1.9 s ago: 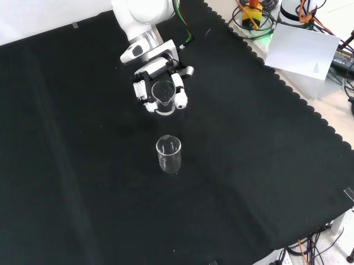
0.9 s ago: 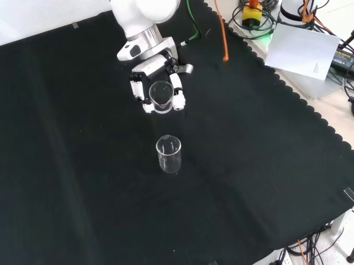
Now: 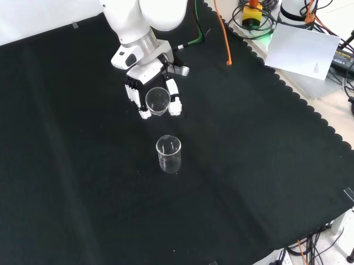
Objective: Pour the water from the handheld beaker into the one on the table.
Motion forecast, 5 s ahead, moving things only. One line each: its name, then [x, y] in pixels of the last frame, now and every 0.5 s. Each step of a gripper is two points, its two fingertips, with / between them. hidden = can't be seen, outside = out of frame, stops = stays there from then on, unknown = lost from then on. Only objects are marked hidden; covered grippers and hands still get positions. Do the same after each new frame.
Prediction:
clear glass beaker: [158, 100] [158, 102] [160, 105] [163, 108] [165, 111] [167, 113] [168, 115] [168, 117] [168, 118] stops
white two-finger gripper: [146, 115]/[175, 112] [146, 116]/[175, 112] [149, 120]/[178, 114] [152, 122]/[181, 117] [155, 125]/[183, 119] [156, 127]/[184, 122] [156, 129]/[185, 124] [156, 131]/[185, 126] stops

